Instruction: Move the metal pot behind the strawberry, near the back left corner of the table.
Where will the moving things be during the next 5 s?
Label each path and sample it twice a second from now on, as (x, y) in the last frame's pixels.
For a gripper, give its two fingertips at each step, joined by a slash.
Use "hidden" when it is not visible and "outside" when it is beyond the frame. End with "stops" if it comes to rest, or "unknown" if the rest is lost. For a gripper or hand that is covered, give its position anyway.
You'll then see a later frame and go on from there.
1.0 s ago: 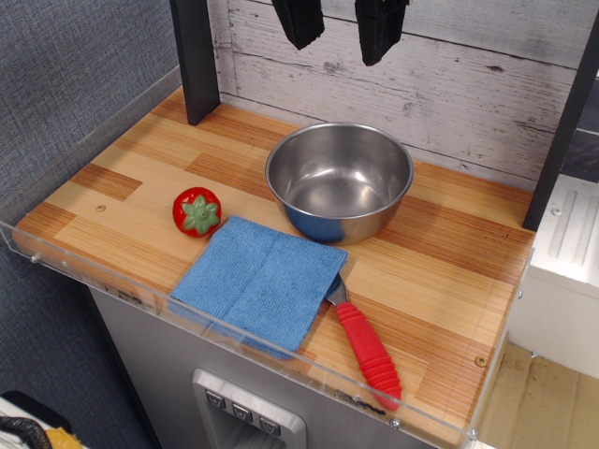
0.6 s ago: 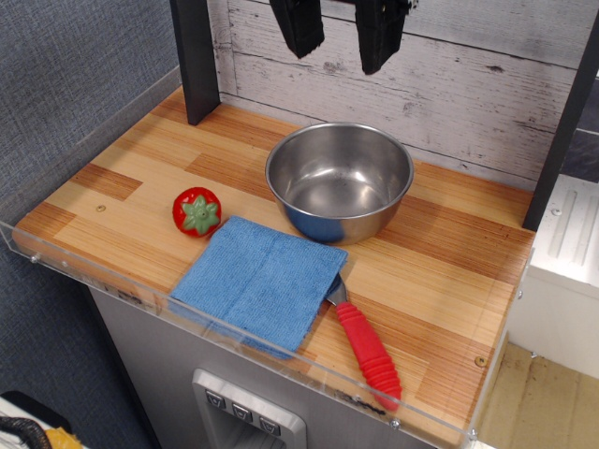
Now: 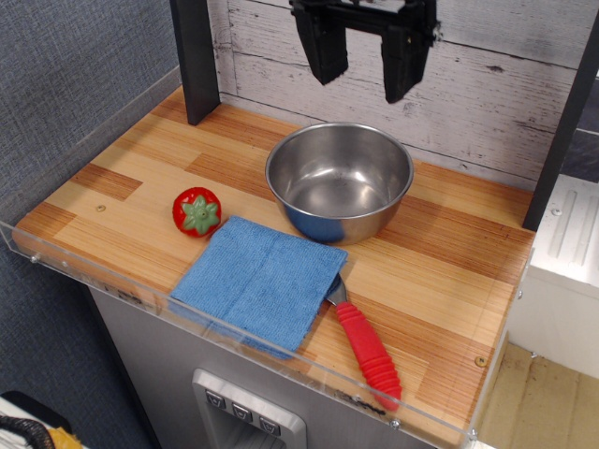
metal pot: (339, 182) (339, 182) (339, 182) (337, 182) (334, 181) (317, 177) (317, 180) (365, 123) (286, 59) (195, 56) (194, 86)
black robot gripper: (328, 80)/(394, 99) (343, 148)/(405, 174) (336, 181)/(397, 208) (339, 190)/(394, 218) (346, 209)/(392, 235) (353, 214)/(371, 225) (357, 213)/(370, 222) (418, 149)/(432, 158) (352, 73)/(367, 81) (257, 70)/(270, 76) (251, 107)/(262, 113)

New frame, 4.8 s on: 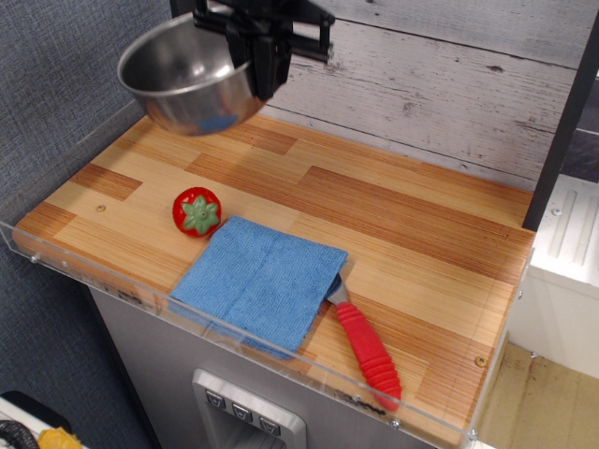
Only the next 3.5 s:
metal pot: (195, 72) (192, 108) (196, 133) (199, 150) (192, 149) stops
red toy strawberry: (197, 211) (197, 211) (196, 217) (195, 223) stops
black robot gripper: (255, 93)/(266, 98) (245, 128)/(256, 134) (245, 154)/(256, 160) (245, 173)/(255, 179) (231, 170)/(256, 181) (221, 166)/(269, 185) (224, 108)/(283, 127) (228, 51)/(293, 67)

